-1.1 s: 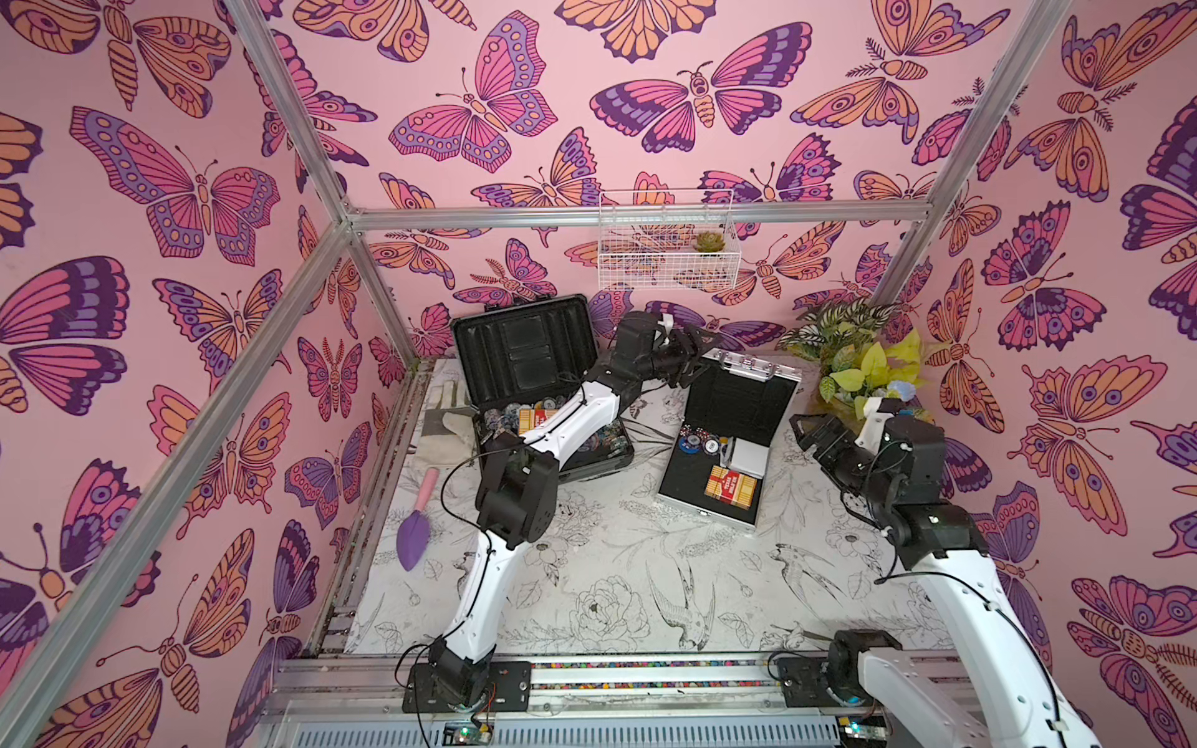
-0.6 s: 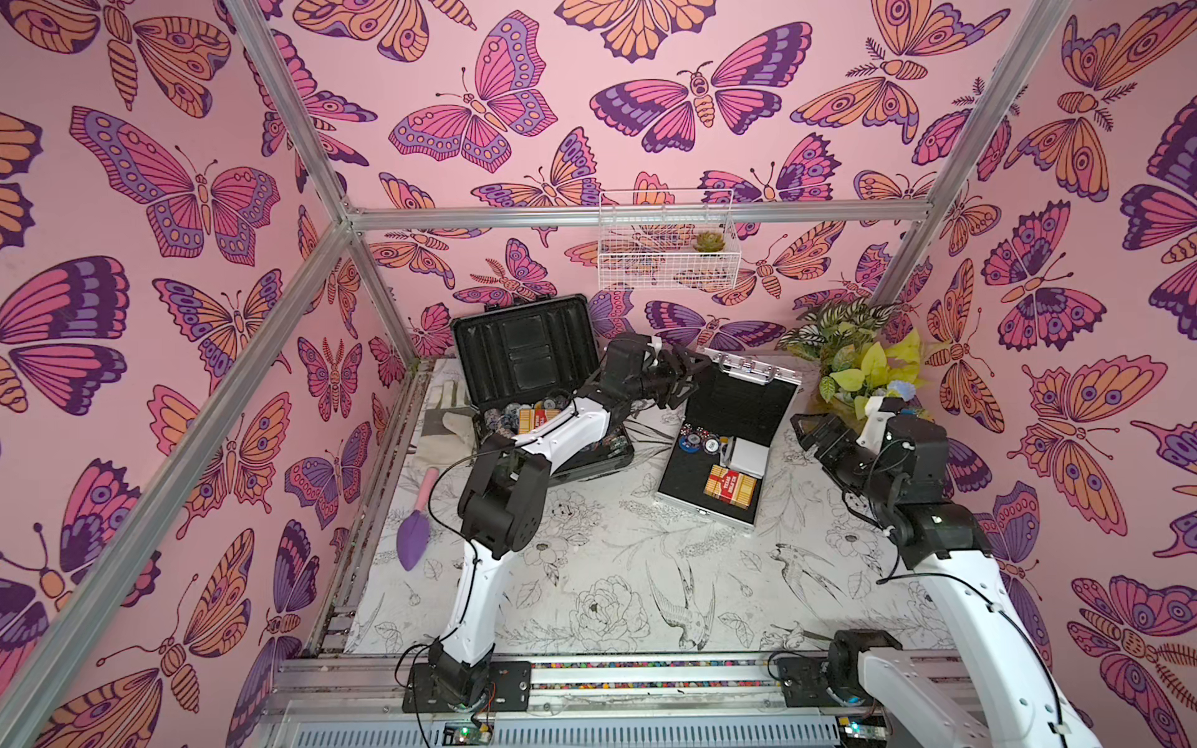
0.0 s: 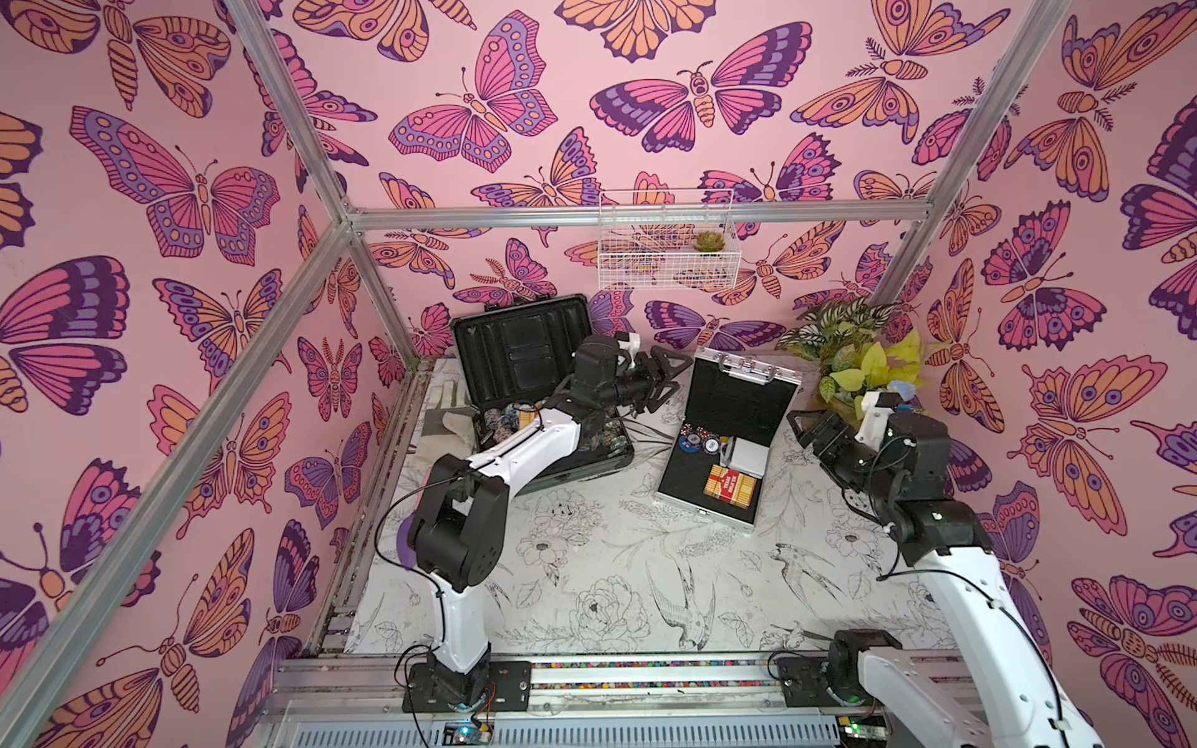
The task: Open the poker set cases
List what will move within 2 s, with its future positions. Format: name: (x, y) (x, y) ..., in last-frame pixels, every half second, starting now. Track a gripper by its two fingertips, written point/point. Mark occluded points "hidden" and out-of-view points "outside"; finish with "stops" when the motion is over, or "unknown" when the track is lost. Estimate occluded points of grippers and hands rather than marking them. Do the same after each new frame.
robot's left gripper: (679, 384)/(692, 360) (618, 390)/(647, 383) (490, 453)/(541, 451) (445, 490)/(492, 480) (461, 476)/(507, 472)
robot's right gripper: (791, 414)/(814, 442) (800, 397)/(831, 420) (829, 472)/(877, 492) (815, 474)/(863, 489) (786, 457)/(830, 460)

